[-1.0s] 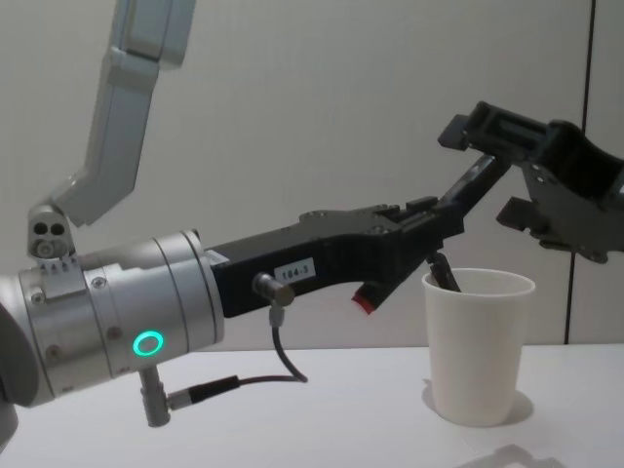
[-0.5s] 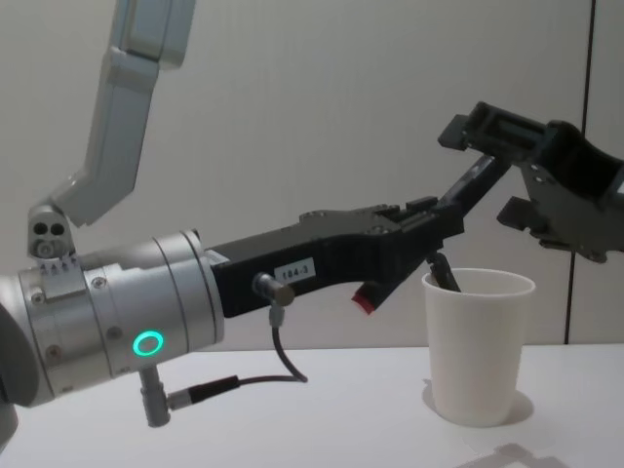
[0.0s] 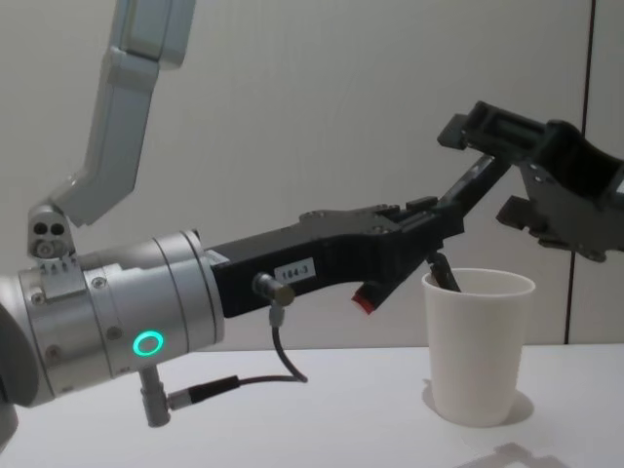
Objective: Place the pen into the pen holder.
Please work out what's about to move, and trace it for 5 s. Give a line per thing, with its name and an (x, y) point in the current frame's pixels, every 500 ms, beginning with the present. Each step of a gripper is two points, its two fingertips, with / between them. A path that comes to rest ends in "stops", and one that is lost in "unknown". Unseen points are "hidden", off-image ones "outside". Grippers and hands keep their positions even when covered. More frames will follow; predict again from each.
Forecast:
black marker pen with red ends: (445, 217) (445, 217) (445, 217) (446, 217) (449, 217) (450, 217) (463, 208) (498, 184) (524, 161) (524, 159) (515, 175)
left gripper: (455, 217)/(433, 208) (455, 217)/(433, 208) (455, 217)/(433, 208) (460, 218)/(430, 208) (468, 218)/(427, 208) (480, 220)/(417, 208) (493, 223)/(406, 208) stops
right gripper: (448, 136)/(505, 214) (441, 131)/(498, 210) (443, 137)/(486, 201) (450, 147)/(478, 190) (456, 154)/(474, 179) (460, 158)/(472, 173) (472, 150)/(484, 164) (504, 128)/(515, 141) (524, 109)/(535, 119) (516, 111)/(528, 116) (501, 134)/(516, 135)

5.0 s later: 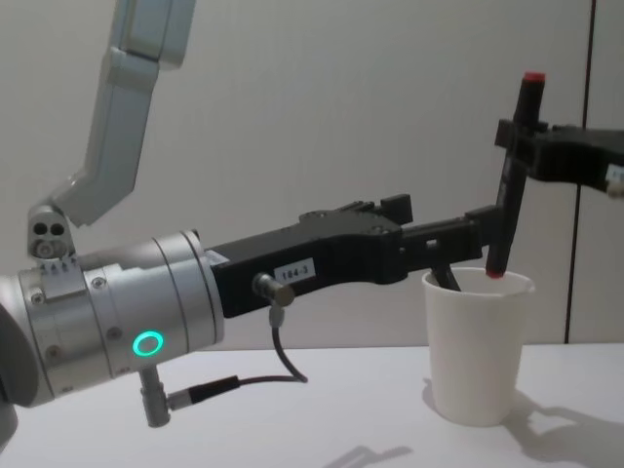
black marker pen with red ends: (515, 175) (499, 224) (467, 306) (456, 321) stops
left gripper: (494, 223)/(405, 208) (494, 223)/(405, 208) (494, 223)/(405, 208) (494, 223)/(405, 208) (491, 226)/(401, 209) (467, 233)/(377, 216) (417, 245)/(329, 223) (368, 245)/(279, 218) (321, 241)/(230, 211) (312, 239)/(220, 208) (311, 238)/(220, 207)
right gripper: (501, 134)/(516, 135) (484, 180)/(501, 179) (463, 201)/(508, 192) (453, 206)/(525, 191) (474, 192)/(557, 178) (499, 212)/(584, 198) (532, 249)/(617, 235) (538, 256)/(622, 243) stops

